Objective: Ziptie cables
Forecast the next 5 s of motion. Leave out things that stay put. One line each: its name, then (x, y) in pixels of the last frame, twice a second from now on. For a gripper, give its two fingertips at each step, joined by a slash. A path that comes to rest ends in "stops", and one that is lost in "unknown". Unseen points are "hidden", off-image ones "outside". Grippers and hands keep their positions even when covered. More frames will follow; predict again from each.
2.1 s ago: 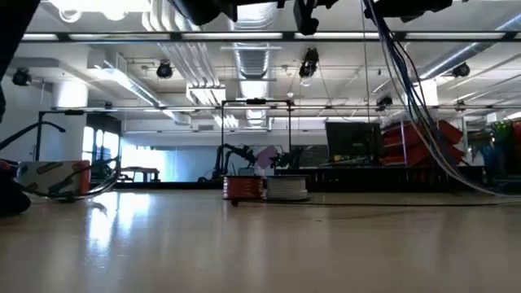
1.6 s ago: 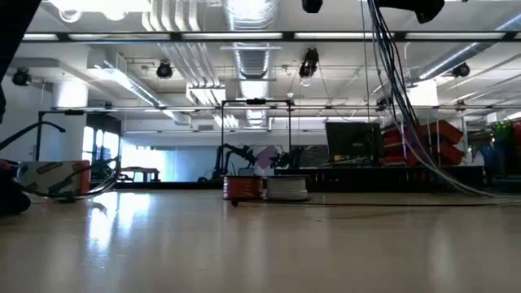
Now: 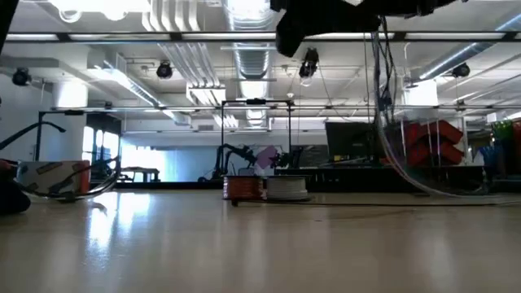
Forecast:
bundle of multicolored wires: (389, 134) (384, 137) (380, 135) (358, 127) (312, 119) (355, 144) (399, 169) (407, 187) (431, 182) (445, 182) (454, 186)
left gripper: (376, 24)/(370, 10) (309, 127)/(323, 114) (260, 180)/(264, 176) (250, 163)/(255, 160) (252, 161)/(257, 156) (257, 149)/(264, 141) (261, 138)/(272, 125) (278, 121)/(291, 105) (278, 120)/(292, 104) (278, 120)/(292, 104) (282, 117)/(295, 101)
right gripper: (357, 10)/(360, 3) (351, 22)/(352, 16) (350, 28)/(351, 22) (325, 20)/(325, 14) (292, 27)/(292, 22) (341, 82)/(338, 77) (391, 137)/(385, 131) (454, 176)/(449, 171) (491, 171)/(487, 168) outside outside

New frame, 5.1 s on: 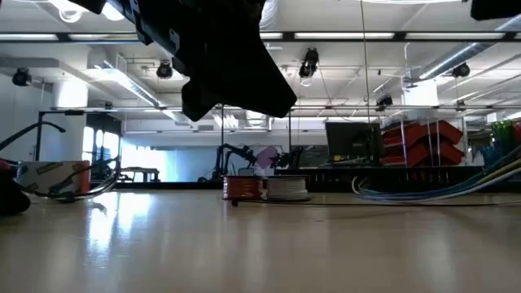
bundle of multicolored wires: (456, 187) (456, 193) (456, 200) stops
left gripper: (282, 116)/(296, 100) (287, 112)/(299, 95) (291, 107)/(303, 90) (300, 95)/(312, 78) (310, 78)/(320, 61) (292, 102)/(301, 88) (256, 153)/(263, 148) (228, 174)/(235, 170) (202, 186)/(209, 182) (176, 199)/(182, 194) (177, 207)/(182, 202)

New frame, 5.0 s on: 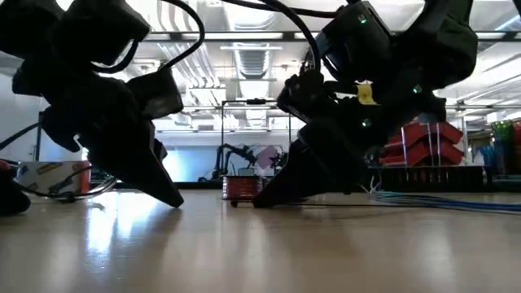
bundle of multicolored wires: (456, 203) (456, 203) (454, 202) (453, 201) (451, 201) (450, 201) (448, 201) stops
long black zip tie: (362, 206) (363, 206) (367, 201) (371, 196) (375, 192) stops
left gripper: (177, 207)/(182, 202) (192, 192)/(196, 186) (215, 184)/(220, 174) (237, 175)/(243, 163) (258, 166)/(265, 151) (272, 156)/(279, 142) (286, 146)/(293, 132) (292, 139)/(297, 131) (293, 137)/(296, 132) (291, 140)/(294, 135) (291, 142)/(293, 137)
right gripper: (256, 207)/(252, 201) (259, 206)/(256, 202) (265, 191)/(262, 187) (272, 176)/(269, 172) (278, 163)/(276, 158) (284, 155)/(282, 150) (290, 146)/(289, 142) (293, 146)/(291, 141) (294, 144)/(292, 139) (292, 138)/(291, 133) (291, 134)/(290, 129)

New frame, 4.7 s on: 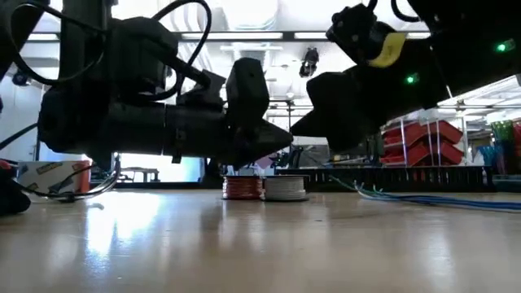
bundle of multicolored wires: (444, 200) (444, 200) (444, 200) (444, 200) (443, 200) (443, 200) (443, 200) (442, 200) (440, 199) (438, 197) (435, 194)
long black zip tie: (374, 190) (374, 190) (374, 190) (374, 191) (374, 191) (374, 191) (371, 188) (380, 188) (389, 185) (398, 175) (405, 156)
left gripper: (291, 142)/(293, 137) (291, 142)/(293, 137) (291, 140)/(294, 135) (295, 142)/(298, 137) (300, 147)/(304, 141) (296, 147)/(299, 141) (272, 147)/(276, 138) (289, 173)/(294, 163) (307, 182)/(311, 169) (322, 145)/(326, 130) (342, 94)/(339, 81)
right gripper: (291, 134)/(290, 129) (291, 134)/(290, 129) (308, 138)/(305, 133) (307, 147)/(304, 142) (297, 158)/(294, 152) (298, 157)/(295, 152) (297, 152)/(293, 147) (306, 162)/(302, 155) (322, 163)/(317, 155) (347, 140)/(342, 134) (373, 93)/(368, 88)

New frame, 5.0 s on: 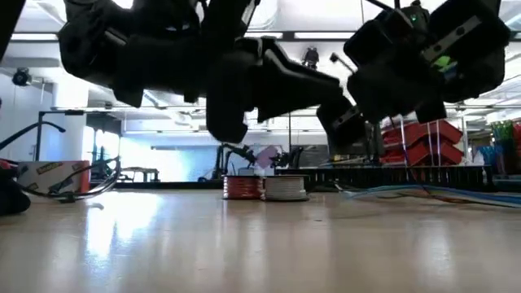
long black zip tie: (405, 156) (405, 151) (405, 149) (396, 159) (387, 167) (377, 180) (372, 182) (370, 183) (370, 183) (369, 182) (368, 178)
left gripper: (342, 94)/(339, 81) (360, 64)/(358, 54) (366, 59)/(365, 50) (372, 59)/(371, 51) (368, 73)/(368, 65) (353, 118)/(355, 111) (345, 129)/(347, 122) (341, 132)/(344, 125) (339, 133)/(342, 126) (338, 134)/(341, 127) (336, 137)/(340, 129)
right gripper: (373, 93)/(368, 88) (379, 85)/(374, 81) (379, 85)/(374, 80) (370, 88)/(366, 83) (351, 109)/(347, 104) (330, 152)/(326, 146) (328, 152)/(324, 146) (329, 154)/(325, 147) (328, 154)/(324, 147) (326, 153)/(322, 146) (328, 150)/(325, 144)

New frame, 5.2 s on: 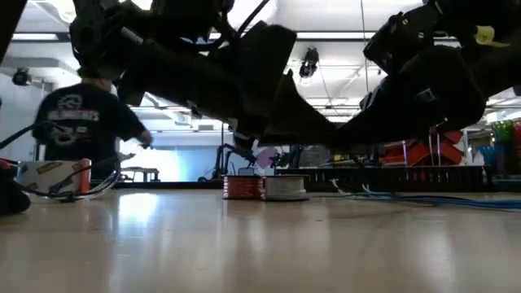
long black zip tie: (368, 176) (370, 173) (376, 172) (380, 174) (383, 178) (385, 180) stops
left gripper: (335, 138)/(339, 130) (337, 138)/(340, 129) (338, 137)/(340, 129) (341, 142)/(342, 133) (346, 150)/(346, 139) (349, 154)/(349, 142) (351, 156)/(352, 145) (352, 158)/(354, 146) stops
right gripper: (330, 147)/(326, 142) (330, 149)/(326, 143) (332, 152)/(328, 145) (337, 156)/(333, 149) (344, 161)/(339, 154) (348, 166)/(342, 159) (351, 171)/(344, 164) (353, 176)/(346, 169) stops

